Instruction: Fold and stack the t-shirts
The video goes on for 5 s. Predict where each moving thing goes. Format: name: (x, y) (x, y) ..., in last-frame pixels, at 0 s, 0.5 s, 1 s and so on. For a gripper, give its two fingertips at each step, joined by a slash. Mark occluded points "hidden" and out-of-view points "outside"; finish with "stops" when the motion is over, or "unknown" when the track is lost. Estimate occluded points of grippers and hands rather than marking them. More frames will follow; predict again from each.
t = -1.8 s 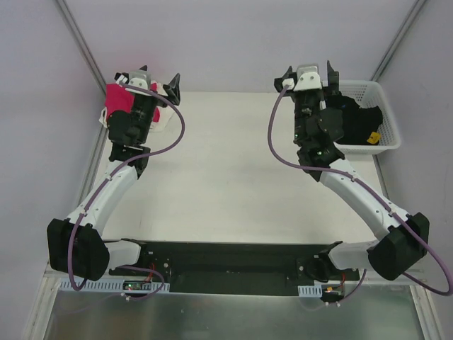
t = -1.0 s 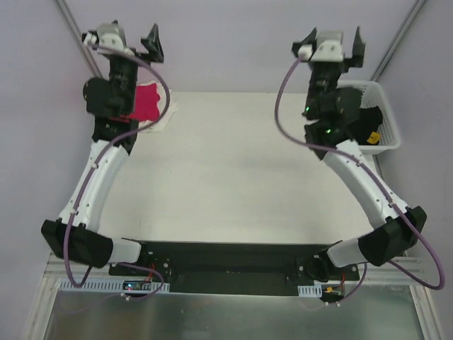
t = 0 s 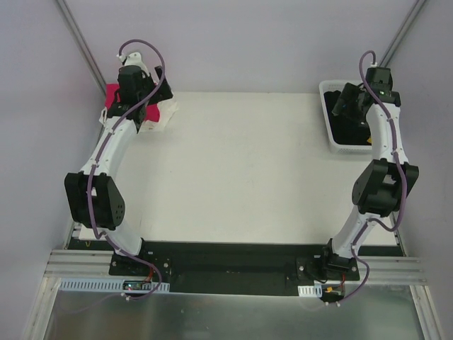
black t-shirt with daisy print: (352, 120) (352, 120) (352, 120) (352, 120) (352, 120) (352, 120) (352, 120) (352, 120) (350, 119) (348, 118) (348, 112)
robot's left gripper: (145, 93)/(169, 87) (156, 102)/(179, 97) (160, 103)/(182, 98) (160, 103)/(182, 100) (161, 104)/(183, 100) (163, 106)/(184, 103) (165, 106)/(187, 103) (166, 108)/(187, 105) (168, 107)/(190, 104) stops
robot's right gripper: (337, 115)/(360, 124) (343, 113)/(366, 122) (349, 100)/(371, 109) (343, 112)/(360, 122) (354, 119)/(355, 120) (352, 119)/(354, 122) (323, 106)/(337, 118) (346, 106)/(359, 120) (343, 113)/(355, 128) (342, 114)/(347, 121) (347, 105)/(347, 105)

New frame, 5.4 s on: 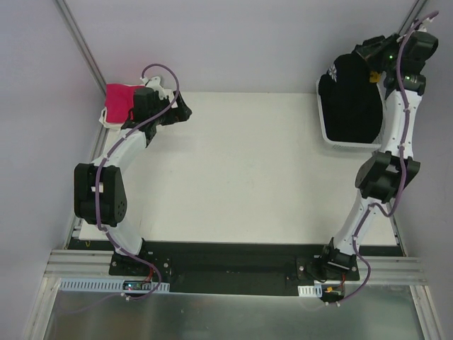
black t-shirt with daisy print: (352, 98) (288, 118) (259, 164) (264, 174) (264, 168) (265, 163) (265, 163) (265, 163) (265, 163) (266, 162) (270, 153)
robot's right gripper: (358, 51)/(358, 51) (301, 36)/(301, 36) (276, 56)/(275, 57) (261, 85)/(256, 100) (266, 53)/(272, 62) (259, 146)/(276, 151) (225, 174)/(242, 173) (225, 198)/(242, 201) (215, 208)/(232, 212) (221, 205)/(235, 210) (252, 179)/(264, 186)

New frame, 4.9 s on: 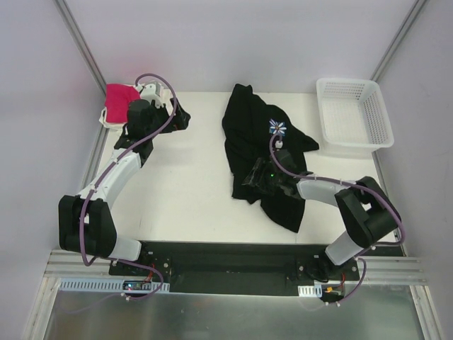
black t-shirt with daisy print: (268, 154) (284, 147) (285, 147) (285, 147) (285, 147) (285, 147) (287, 146) (297, 151) (309, 157) (315, 159) (315, 159)
robot's left gripper: (167, 118)/(190, 115) (167, 118)/(189, 115) (169, 117)/(191, 115) (170, 117)/(192, 115) (170, 117)/(192, 114) (172, 118)/(193, 116) (173, 120)/(194, 118) (174, 122)/(195, 119) (180, 127)/(199, 125) (221, 139)/(235, 140) (235, 146)/(247, 147)
robot's right gripper: (244, 183)/(255, 189) (285, 184)/(300, 193) (299, 185)/(315, 195) (291, 203)/(306, 212) (292, 202)/(302, 208) (300, 196)/(300, 196) (312, 181)/(312, 181) (362, 148)/(362, 148) (397, 150)/(397, 150) (388, 152)/(388, 152) (383, 152)/(383, 152)

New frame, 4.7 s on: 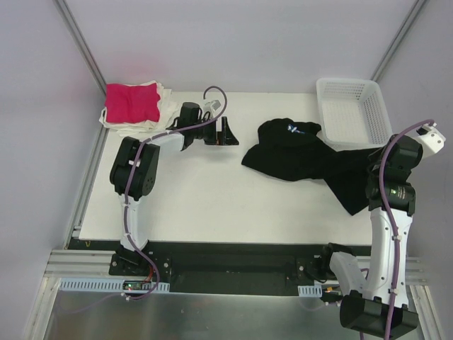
black t-shirt with daisy print: (315, 159) (315, 159) (315, 159) (315, 159) (315, 159) (315, 159) (315, 159) (309, 155) (260, 132) (244, 133) (244, 144)
robot's left gripper: (226, 142)/(239, 142) (240, 153)/(252, 154) (244, 161)/(256, 163) (251, 160)/(263, 162) (254, 158)/(266, 162) (251, 155)/(265, 159) (259, 157)/(259, 158) (250, 144)/(250, 144) (218, 80)/(219, 80) (186, 93)/(187, 93) (188, 110)/(189, 111)
robot's right gripper: (387, 151)/(387, 151) (383, 150)/(383, 150) (383, 149)/(383, 149) (381, 150)/(381, 150) (381, 151)/(381, 151) (380, 150)/(380, 150) (380, 150)/(380, 150) (373, 148)/(373, 148) (350, 133)/(350, 133) (348, 137)/(348, 137) (345, 136)/(345, 136)

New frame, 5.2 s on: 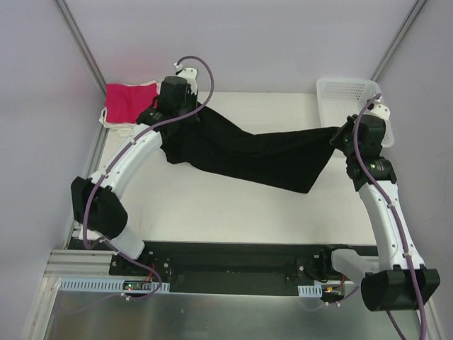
robot's left gripper: (194, 109)/(195, 109) (198, 106)/(199, 106) (193, 112)/(214, 113) (185, 143)/(206, 142) (178, 145)/(198, 142) (178, 149)/(198, 145) (185, 145)/(195, 143) (191, 142)/(192, 142) (191, 144)/(193, 144) (189, 144)/(198, 142) (188, 143)/(198, 141)
robot's right gripper: (337, 132)/(337, 132) (322, 133)/(322, 133) (320, 130)/(320, 130) (319, 127)/(319, 127) (319, 128)/(319, 128) stops

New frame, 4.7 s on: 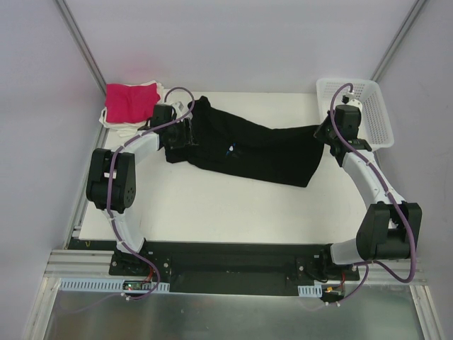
black t-shirt with daisy print: (242, 145) (242, 146) (242, 146) (242, 146) (242, 146) (242, 146) (242, 146) (243, 144) (241, 144) (236, 144) (231, 145)
robot's left gripper: (189, 144)/(198, 142) (188, 140)/(198, 138) (190, 139)/(197, 138) (190, 144)/(196, 143) (192, 147)/(193, 147) (193, 147)/(193, 147) (194, 143)/(195, 142) (192, 119)/(193, 119) (181, 92)/(181, 93) (139, 55)/(140, 56) (19, 17)/(21, 17)
robot's right gripper: (318, 130)/(318, 130) (316, 131)/(316, 131) (316, 131)/(316, 131) (317, 131)/(317, 131) (317, 131)/(317, 131) (316, 131)/(316, 131) (316, 131)/(316, 131) (320, 128)/(320, 128) (317, 118)/(317, 118) (350, 56)/(350, 56) (443, 16)/(443, 16)

